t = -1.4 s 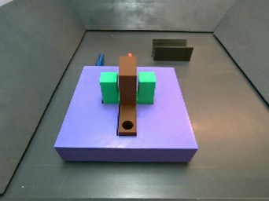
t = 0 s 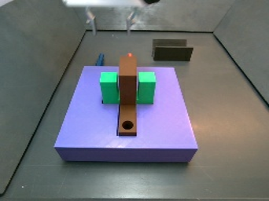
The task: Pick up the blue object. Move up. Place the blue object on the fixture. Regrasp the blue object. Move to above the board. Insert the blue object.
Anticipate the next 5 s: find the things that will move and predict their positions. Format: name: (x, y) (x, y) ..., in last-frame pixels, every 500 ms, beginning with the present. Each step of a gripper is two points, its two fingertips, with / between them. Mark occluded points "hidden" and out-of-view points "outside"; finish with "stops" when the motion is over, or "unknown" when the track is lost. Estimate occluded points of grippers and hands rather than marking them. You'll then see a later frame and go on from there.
blue hexagonal peg: (100, 61) (100, 61) (100, 61) (100, 61) (100, 61) (100, 61) (100, 61) (100, 62) (101, 61) (101, 61) (100, 53)
gripper: (128, 32)/(97, 32) (116, 51)/(86, 52) (112, 58)/(82, 58) (107, 61)/(78, 61) (112, 67)/(84, 66) (113, 69)/(86, 69) (113, 71)/(86, 71) (105, 71)/(93, 71) (106, 71)/(93, 71) (106, 69)/(94, 69) (107, 64)/(94, 64)

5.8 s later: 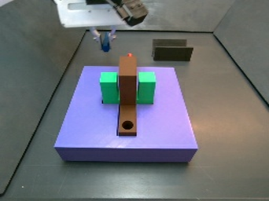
blue hexagonal peg: (106, 43) (120, 39) (133, 35) (145, 33) (158, 29) (165, 34) (173, 39) (173, 41) (174, 42) stops
gripper: (112, 48)/(99, 48) (127, 40)/(114, 41) (139, 37)/(127, 38) (151, 35)/(138, 36) (165, 29)/(152, 30) (173, 34)/(160, 35) (179, 39)/(167, 40) (180, 41)/(167, 42) (182, 40)/(170, 42) (191, 38)/(165, 42) (196, 29)/(168, 36)

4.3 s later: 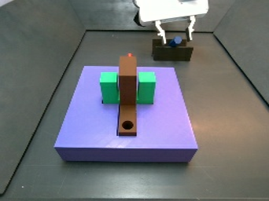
gripper: (188, 40)/(166, 44) (195, 30)/(167, 36) (198, 27)/(169, 35) (201, 24)/(173, 33) (204, 20)/(175, 29) (207, 17)/(176, 25) (205, 16)/(174, 23) (198, 16)/(170, 25) (193, 25)/(166, 31) (195, 32)/(167, 35) (193, 34)/(165, 38)

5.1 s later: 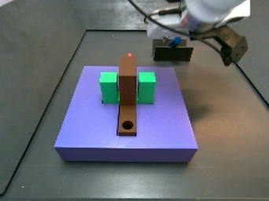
blue hexagonal peg: (174, 43) (174, 43) (174, 43) (174, 43) (173, 43) (171, 42) (176, 19) hidden hidden hidden hidden
gripper: (193, 35)/(165, 39) (192, 35)/(165, 40) (189, 39)/(163, 45) (180, 41)/(168, 43) (180, 42)/(168, 44) (177, 41)/(165, 42) (182, 22)/(170, 24) outside outside outside outside

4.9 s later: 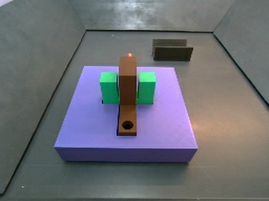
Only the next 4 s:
blue hexagonal peg: hidden hidden (109, 33) (113, 53) (120, 81) (122, 90) (126, 100) (126, 102) (125, 108)
gripper: outside outside outside (123, 44)/(90, 46) (135, 69)/(105, 69) (134, 80)/(105, 79) (137, 91)/(109, 90) (138, 91)/(111, 90) (137, 99)/(111, 98)

